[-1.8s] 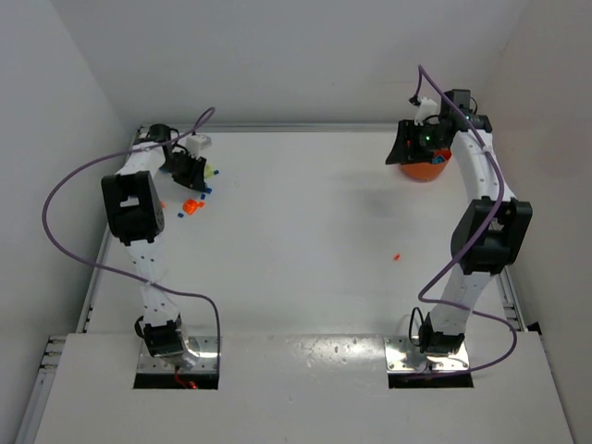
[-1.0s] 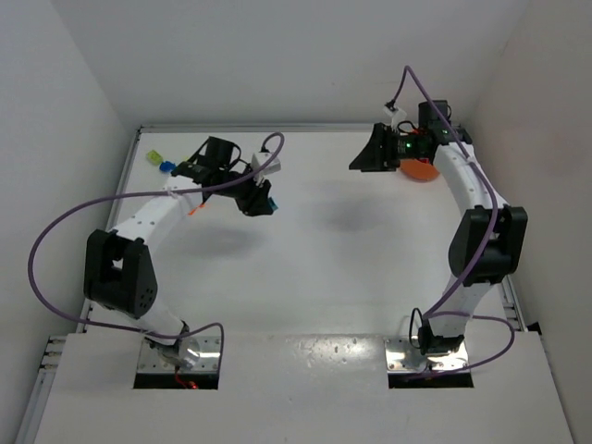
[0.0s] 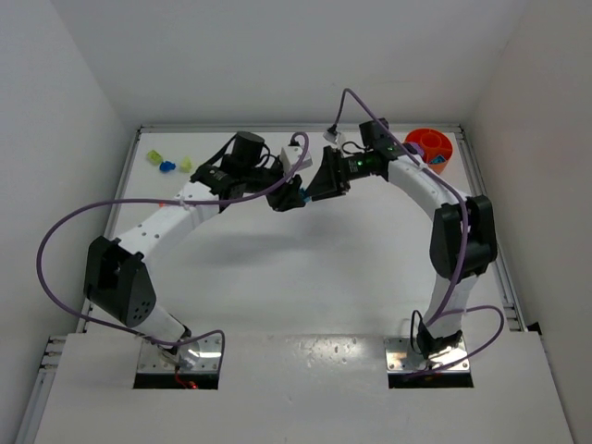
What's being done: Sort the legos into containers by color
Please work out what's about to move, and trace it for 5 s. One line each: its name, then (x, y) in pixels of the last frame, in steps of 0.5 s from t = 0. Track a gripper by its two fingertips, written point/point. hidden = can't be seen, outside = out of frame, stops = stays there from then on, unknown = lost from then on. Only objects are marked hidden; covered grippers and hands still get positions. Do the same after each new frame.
teal lego brick: (305, 195) (305, 199) (306, 201) (383, 158) (429, 147) (438, 151) (440, 153) (439, 155) (437, 158) stops
robot's left gripper: (301, 193)/(305, 203) (299, 196)/(304, 206) (298, 192)/(306, 208) (273, 174)/(287, 191) (251, 159)/(276, 176) (248, 159)/(274, 173) (248, 160)/(274, 175) (248, 160)/(274, 174) (248, 159)/(274, 174) (234, 156)/(260, 166) (229, 157)/(257, 166)
robot's right gripper: (305, 195)/(312, 198) (302, 197)/(305, 199) (301, 199)/(303, 200) (377, 158)/(381, 158) (438, 139)/(443, 140) (438, 149)/(444, 150) (442, 147)/(448, 149) (441, 150)/(446, 152) (435, 149)/(447, 154) (418, 132)/(428, 134) (376, 146)/(384, 147)

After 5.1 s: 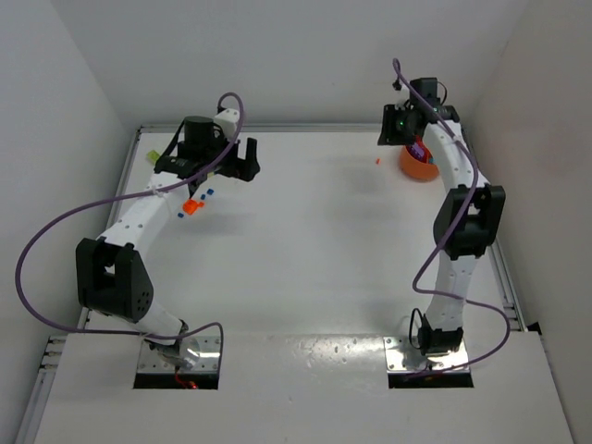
teal lego brick: (437, 160) (437, 160) (437, 160) (437, 160) (437, 160) (434, 161) hidden (421, 159) stops
robot's left gripper: (230, 158)/(258, 167) (233, 158)/(260, 168) (234, 159)/(260, 170) (234, 160)/(260, 171) (234, 160)/(260, 171) (234, 162)/(260, 172) (235, 162)/(261, 173) (244, 164)/(267, 177) (247, 170)/(268, 184) stops
robot's right gripper: (382, 142)/(392, 142) (443, 132)/(464, 134) (437, 155)/(467, 155) (439, 156)/(470, 156) (437, 158)/(468, 157) (431, 161)/(461, 161) (422, 155)/(452, 156) (424, 136)/(454, 137) (420, 147)/(448, 147) (416, 154)/(443, 155) (416, 154)/(442, 155)

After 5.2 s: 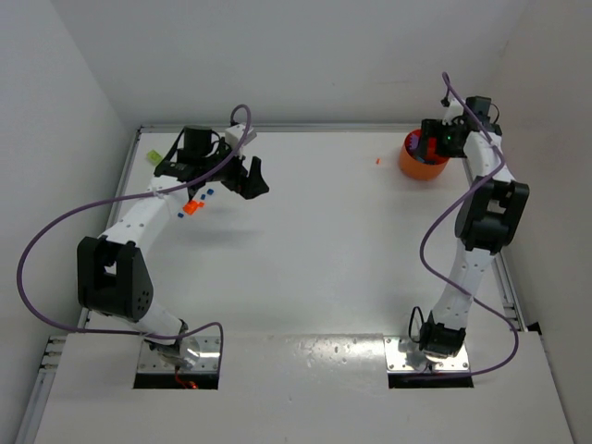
teal lego brick: (416, 157) (416, 157) hidden (410, 144) (413, 141) (414, 140) (414, 140) (414, 140) hidden hidden hidden
robot's left gripper: (247, 172)/(267, 188) (247, 173)/(267, 188) (248, 173)/(267, 188) (249, 173)/(268, 188) (249, 173)/(268, 189) (249, 173)/(268, 189) (249, 173)/(268, 189) (235, 170)/(257, 183) (172, 152)/(194, 156) (148, 146)/(175, 145) (140, 158)/(164, 150)
robot's right gripper: (417, 154)/(444, 155) (417, 155)/(443, 156) (410, 155)/(434, 158) (408, 152)/(431, 154) (416, 145)/(441, 146) (415, 153)/(440, 154) (414, 158)/(438, 159) (421, 134)/(448, 133) (386, 162)/(411, 160) (377, 171)/(401, 169) (374, 172)/(398, 169)

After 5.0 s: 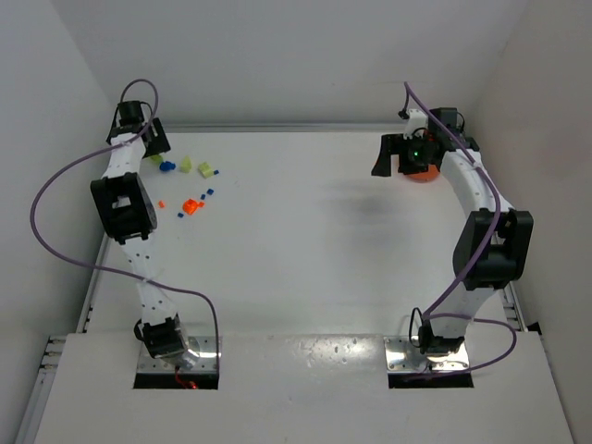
large blue lego piece: (167, 166) (167, 166) (167, 166) (169, 172) (171, 183) stops
robot's left gripper: (141, 158)/(164, 150) (149, 159)/(170, 151) (149, 161)/(167, 155) (155, 160)/(164, 157) (168, 173)/(172, 172) (141, 140)/(166, 136) (143, 155)/(168, 149) (137, 150)/(162, 144) (142, 158)/(165, 151) (146, 155)/(163, 150) (150, 153)/(163, 150)
robot's right gripper: (374, 172)/(398, 169) (374, 173)/(398, 171) (373, 177)/(397, 175) (373, 177)/(397, 175) (373, 178)/(396, 176) (372, 177)/(395, 175) (372, 177)/(395, 176) (371, 180)/(394, 179) stops

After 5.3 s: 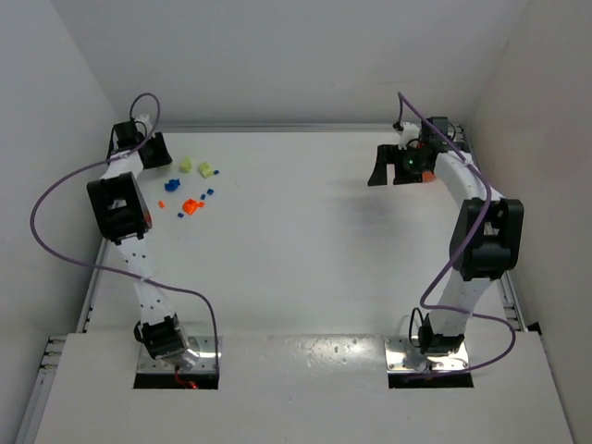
lime green rectangular lego brick: (162, 165) (195, 169) (237, 179) (252, 178) (257, 181) hidden hidden hidden hidden hidden (411, 144)
robot's left gripper: (157, 162)/(170, 159) (179, 161)/(189, 158) (237, 177)/(242, 173) (256, 178)/(260, 173) (264, 180)/(267, 175) (268, 182)/(271, 177) (270, 184)/(273, 179) (240, 178)/(248, 167) (224, 155)/(249, 158) (221, 147)/(250, 152) (223, 150)/(251, 155)
robot's right gripper: (370, 183)/(393, 182) (361, 192)/(380, 187) (320, 202)/(333, 188) (284, 191)/(298, 172) (268, 196)/(282, 175) (262, 193)/(276, 173) (266, 188)/(273, 179) (298, 187)/(304, 180) (380, 156)/(388, 153) (399, 149)/(408, 147) (411, 143)/(420, 141)

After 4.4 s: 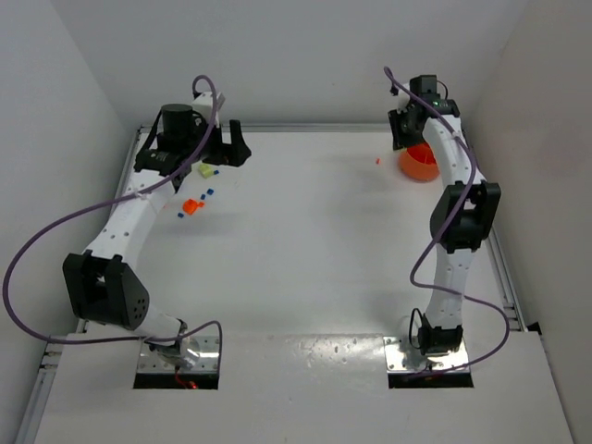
lime green rectangular lego brick: hidden (411, 143) (412, 147) (417, 147) (417, 156) stops
robot's left gripper: (221, 147)/(249, 152) (223, 150)/(251, 154) (223, 151)/(251, 155) (223, 151)/(251, 155) (223, 152)/(251, 156) (188, 149)/(214, 153) (181, 157)/(197, 158) (176, 160)/(192, 161) (178, 166)/(188, 167) (181, 169)/(188, 170) (187, 178)/(194, 179)
robot's right gripper: (399, 147)/(408, 145) (411, 141)/(420, 140) (412, 148)/(421, 147) (416, 146)/(425, 145) (414, 144)/(429, 142) (406, 135)/(422, 134) (398, 139)/(414, 138) (398, 139)/(413, 138) (398, 139)/(413, 138) (391, 142)/(405, 141) (381, 148)/(394, 148)

